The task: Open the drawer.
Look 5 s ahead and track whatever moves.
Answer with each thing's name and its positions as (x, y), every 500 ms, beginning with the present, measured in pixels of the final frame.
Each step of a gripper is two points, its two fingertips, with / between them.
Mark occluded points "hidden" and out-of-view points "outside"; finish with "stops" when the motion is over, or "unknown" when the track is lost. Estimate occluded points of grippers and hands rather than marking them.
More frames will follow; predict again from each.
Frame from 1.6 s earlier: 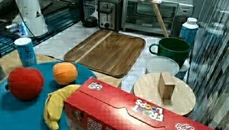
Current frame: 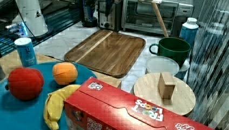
wooden drawer with black handle: (64, 84) (64, 84) (64, 84) (64, 84) (64, 84) (64, 84) (64, 84) (64, 84) (64, 84) (73, 75) (81, 66)
black robot gripper: (89, 20)/(107, 17) (72, 34)/(89, 30) (77, 39)/(92, 34) (84, 44)/(97, 38) (76, 53)/(90, 49) (69, 63)/(83, 59) (68, 69)/(84, 66) (67, 67)/(85, 64) (70, 68)/(90, 65) (83, 60)/(100, 58) (95, 53)/(110, 51)

